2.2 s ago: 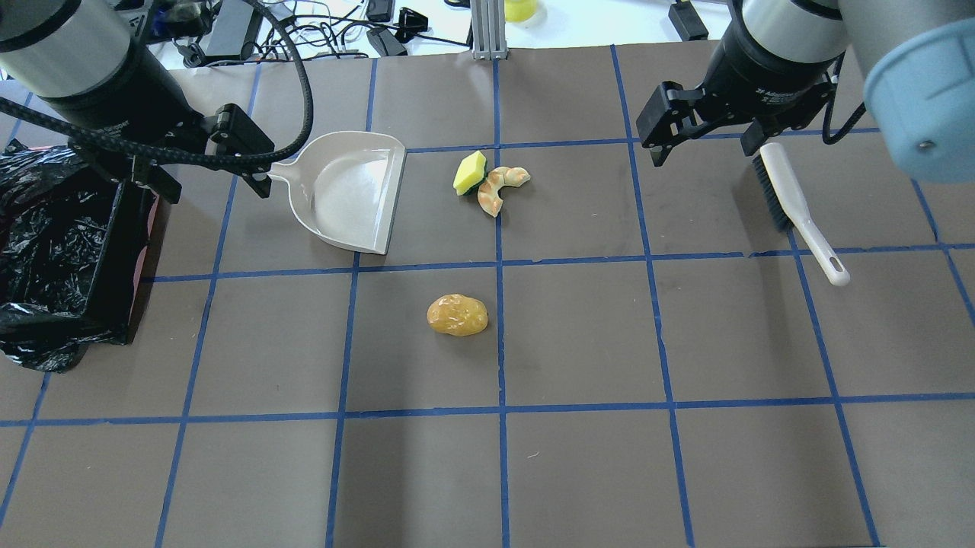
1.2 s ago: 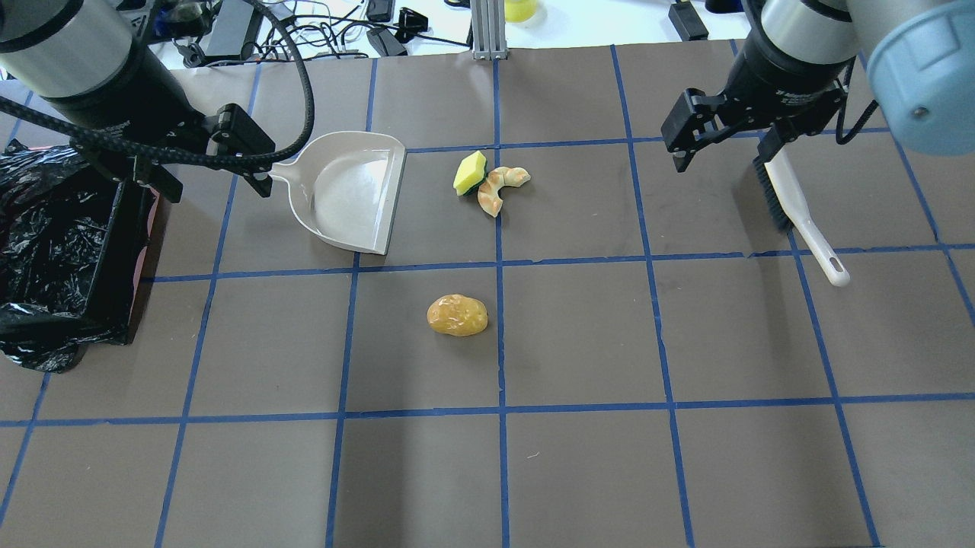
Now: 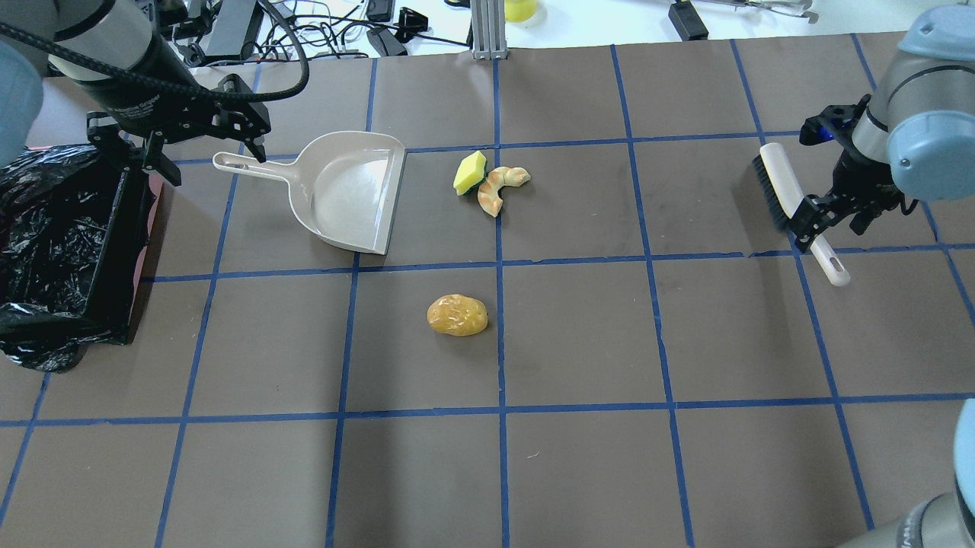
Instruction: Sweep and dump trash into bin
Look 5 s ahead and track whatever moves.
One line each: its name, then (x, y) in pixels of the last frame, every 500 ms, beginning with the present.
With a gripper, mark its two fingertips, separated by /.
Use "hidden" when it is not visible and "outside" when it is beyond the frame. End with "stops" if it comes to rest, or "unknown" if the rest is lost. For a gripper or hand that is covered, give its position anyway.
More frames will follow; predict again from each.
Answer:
white hand brush with black bristles: (797, 209) (797, 209) (797, 209) (792, 209) (787, 196) (738, 193) (656, 199) (585, 205) (568, 199) (551, 202) (538, 205)
robot's left gripper: (185, 179)/(262, 157) (186, 177)/(254, 145) (186, 184)/(241, 138) (194, 185)/(231, 132) (219, 184)/(240, 131) (235, 174)/(250, 124) (246, 169)/(260, 123) (258, 183)/(271, 141) (261, 191)/(274, 151) (265, 179)/(271, 160) (265, 174)/(269, 159)
robot's right gripper: (802, 247)/(853, 232) (803, 269)/(851, 255) (805, 272)/(848, 261) (817, 272)/(832, 268) (819, 260)/(836, 257) (760, 249)/(778, 246) (660, 262)/(679, 260) (593, 263)/(611, 261) (579, 259)/(596, 257) (560, 261)/(577, 259) (542, 269)/(559, 267)

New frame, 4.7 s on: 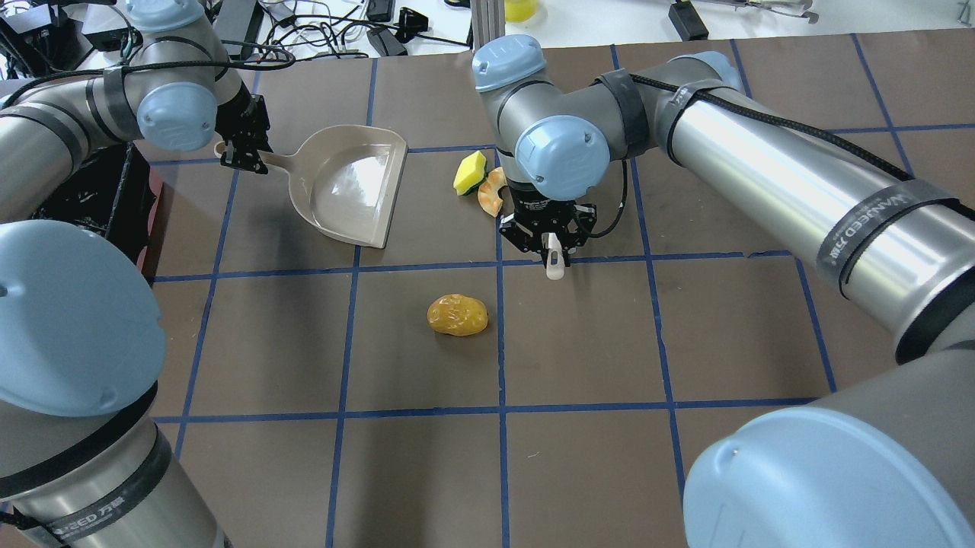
white hand brush with black bristles: (544, 204) (535, 206) (525, 208) (503, 210) (470, 211) (432, 212) (404, 213) (369, 215) (360, 215) (421, 194) (490, 232)
yellow sponge piece: (469, 172) (469, 172) (469, 172) hidden hidden hidden hidden hidden hidden (353, 152) (361, 157)
croissant: (500, 187) (498, 187) (497, 187) hidden hidden hidden hidden (329, 190) hidden (329, 186) (336, 192)
robot's right gripper: (551, 265)/(567, 264) (539, 269)/(555, 268) (531, 268)/(548, 267) (504, 269)/(520, 269) (468, 272)/(484, 273) (426, 271)/(441, 273) (395, 273)/(411, 275) (352, 275)/(368, 278) (340, 273)/(356, 277) (402, 259)/(419, 261) (487, 299)/(505, 299)

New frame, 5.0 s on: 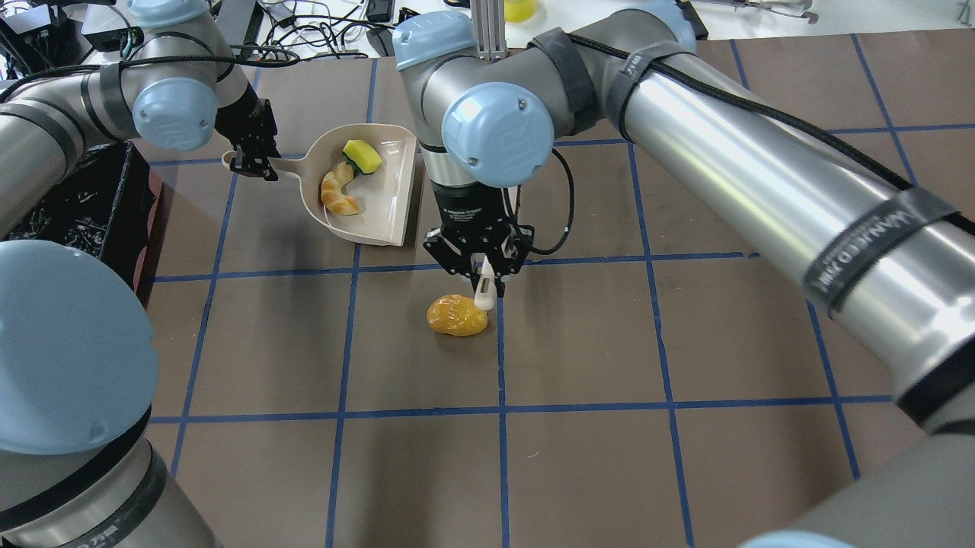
beige dustpan: (340, 181) (332, 215) (329, 258) (332, 293) (335, 309) (335, 307) (335, 307) (335, 307) (335, 305) (338, 293) (319, 259)
white hand brush with black bristles: (487, 227) (532, 312) (529, 367) (516, 379) (509, 378) (483, 373) (427, 360) (375, 348) (399, 334) (456, 291) (564, 232)
yellow sponge piece: (361, 155) (357, 187) (355, 228) (359, 261) (362, 276) (361, 276) hidden hidden hidden (353, 259) (334, 232)
croissant: (337, 190) (328, 222) (323, 263) (327, 299) (331, 314) (331, 314) hidden hidden (328, 314) (334, 303) (320, 272)
golden-brown potato: (457, 315) (457, 315) (457, 315) (457, 315) (457, 315) hidden hidden (380, 268) hidden (382, 251) (363, 223)
robot's left gripper: (274, 181)/(278, 166) (265, 205)/(270, 189) (256, 249)/(263, 233) (260, 288)/(267, 271) (263, 302)/(269, 284) (263, 304)/(269, 286) (264, 304)/(269, 286) (264, 303)/(268, 285) (263, 301)/(267, 283) (265, 296)/(270, 278) (251, 270)/(254, 252)
robot's right gripper: (481, 294)/(499, 295) (545, 375)/(566, 373) (531, 421)/(551, 420) (512, 432)/(532, 430) (507, 430)/(527, 429) (473, 435)/(491, 436) (419, 421)/(437, 423) (356, 401)/(373, 404) (379, 392)/(396, 394) (440, 355)/(458, 355) (559, 296)/(578, 296)

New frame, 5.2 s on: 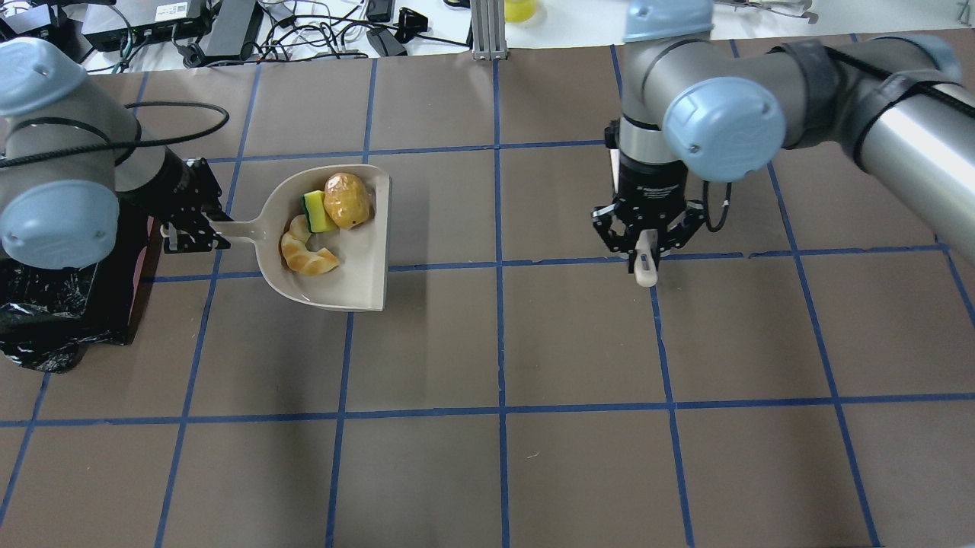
beige dustpan: (302, 237) (226, 196) (142, 205) (51, 222) (0, 226) (0, 222) (0, 194) (0, 160) (0, 133) stops
white hand brush with black bristles: (631, 202) (724, 172) (767, 171) (781, 184) (785, 191) (789, 195) stops
yellow sponge piece: (318, 210) (245, 167) (165, 174) (75, 188) (17, 192) hidden hidden hidden (40, 164) (93, 231) (93, 231)
croissant: (305, 251) (229, 211) (143, 217) (43, 225) (0, 231) hidden hidden hidden (29, 220) (59, 292) (59, 292)
golden-brown potato: (347, 199) (277, 157) (198, 166) (111, 185) (50, 194) (10, 201) (3, 183) (15, 168) (85, 206) (97, 204) (97, 204)
robot's left gripper: (227, 247)/(230, 228) (141, 198)/(147, 179) (55, 198)/(66, 179) outside outside outside outside outside outside outside outside
robot's right gripper: (630, 270)/(649, 269) (735, 238)/(753, 237) (782, 236)/(799, 234) (796, 246)/(813, 244) (800, 253)/(818, 251) (805, 257)/(822, 255) (799, 256)/(830, 253) (790, 247)/(850, 240) (813, 204)/(881, 195) (849, 131)/(931, 122) (769, 124)/(858, 114)

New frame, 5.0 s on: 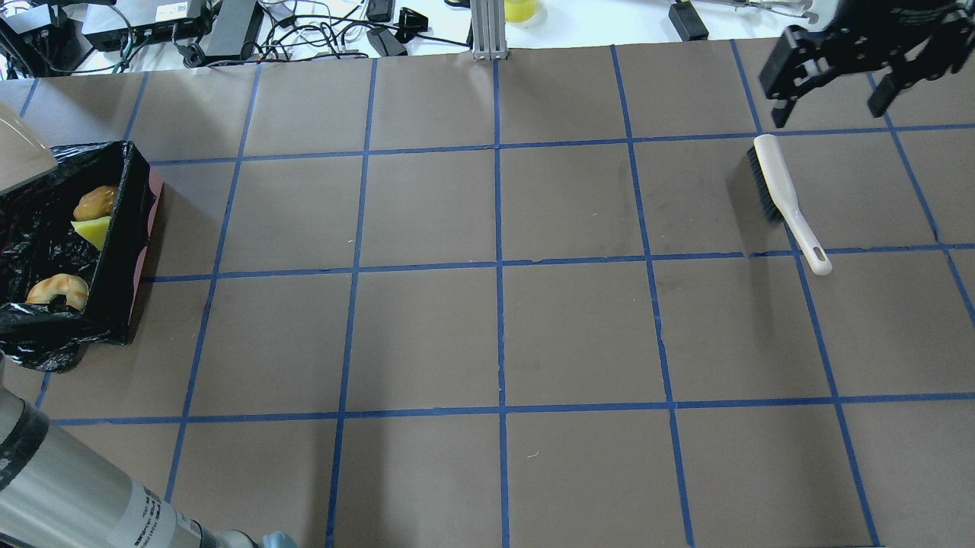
beige dustpan: (0, 132) (9, 136) (66, 128) (173, 124) (262, 139) (326, 186) (333, 206) (332, 202) (332, 199) (331, 190) (329, 186)
robot's left gripper: outside outside outside (105, 77)/(118, 61) (188, 115)/(198, 99) (257, 167)/(265, 151) (268, 189)/(275, 174) (268, 185)/(275, 170) stops
robot's right gripper: (778, 122)/(867, 113) (688, 146)/(774, 138) (664, 154)/(751, 148) (660, 141)/(742, 133) stops

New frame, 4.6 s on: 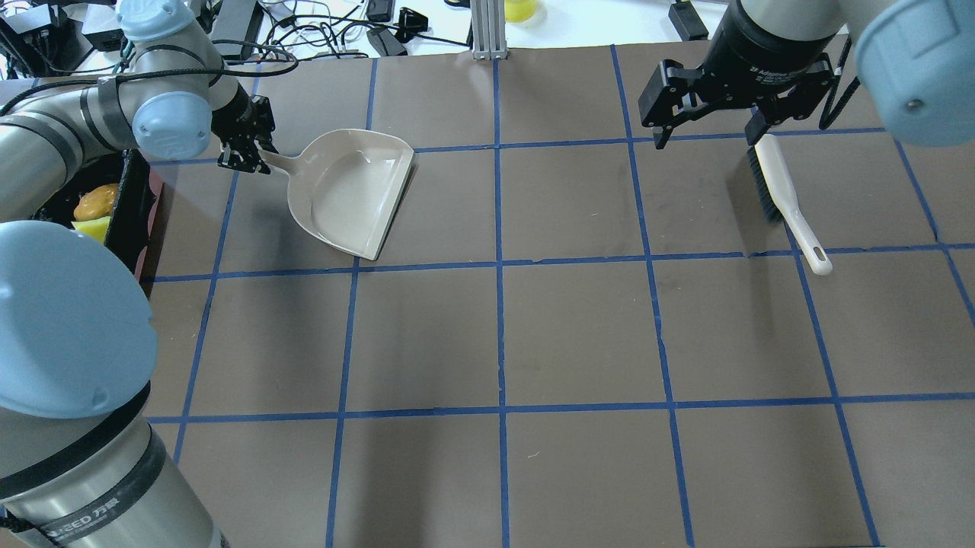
robot's left gripper: (268, 174)/(275, 159) (272, 179)/(278, 165) (267, 179)/(273, 164) (264, 175)/(270, 160) (268, 181)/(276, 161) (265, 181)/(274, 161) (262, 182)/(272, 161) (248, 169)/(264, 147) (206, 113)/(239, 88) (202, 80)/(262, 44) (195, 89)/(266, 63)

